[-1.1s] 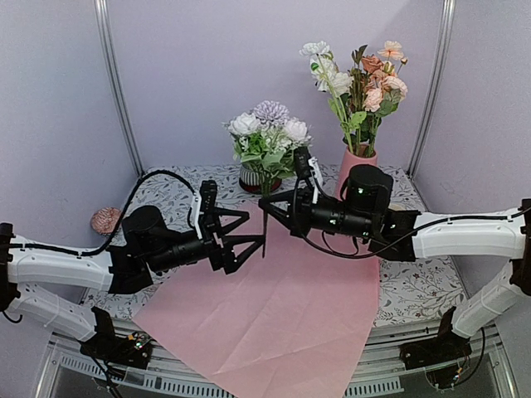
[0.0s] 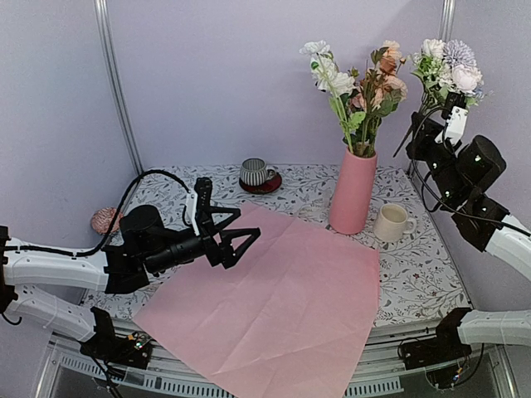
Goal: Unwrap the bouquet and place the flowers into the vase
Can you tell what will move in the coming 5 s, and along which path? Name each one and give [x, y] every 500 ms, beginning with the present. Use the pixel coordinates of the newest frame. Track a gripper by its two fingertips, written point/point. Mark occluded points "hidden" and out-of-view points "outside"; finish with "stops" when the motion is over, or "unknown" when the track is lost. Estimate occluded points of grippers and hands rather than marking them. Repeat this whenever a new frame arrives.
white and lavender flower bunch: [446, 78] [446, 82] [443, 88] [422, 100] [400, 111] [392, 116] [391, 124] [386, 133] [385, 136] stops
robot's left gripper: [240, 212]/[259, 231] [232, 210]/[251, 230] [231, 213]/[250, 232] [229, 217]/[248, 237] [228, 219]/[247, 239] [227, 220]/[246, 240] [227, 219]/[245, 239] [227, 221]/[245, 241] [227, 221]/[245, 240] [228, 223]/[246, 242] [230, 224]/[248, 243]
robot's right gripper: [414, 115]/[415, 115] [424, 106]/[425, 106] [406, 114]/[407, 114] [385, 125]/[386, 125] [370, 146]/[371, 146] [365, 151]/[376, 150] [364, 165]/[377, 164] [357, 184]/[369, 182] [357, 190]/[375, 187] [354, 198]/[378, 193] [353, 207]/[376, 202]

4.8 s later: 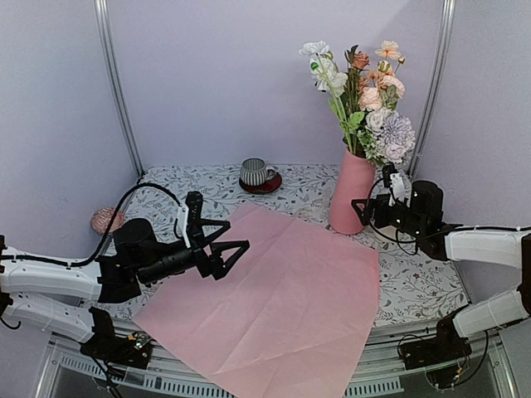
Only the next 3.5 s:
robot's left gripper: [230, 225]/[248, 244] [230, 224]/[248, 244] [218, 223]/[241, 237] [165, 215]/[195, 218] [138, 209]/[169, 216] [126, 214]/[155, 218] [123, 206]/[151, 209] [128, 205]/[155, 208]
robot's right gripper: [353, 202]/[377, 197] [361, 204]/[384, 199] [374, 190]/[397, 184] [393, 212]/[420, 209] [387, 224]/[417, 214] [394, 214]/[423, 208] [400, 206]/[428, 202] [401, 205]/[428, 202]

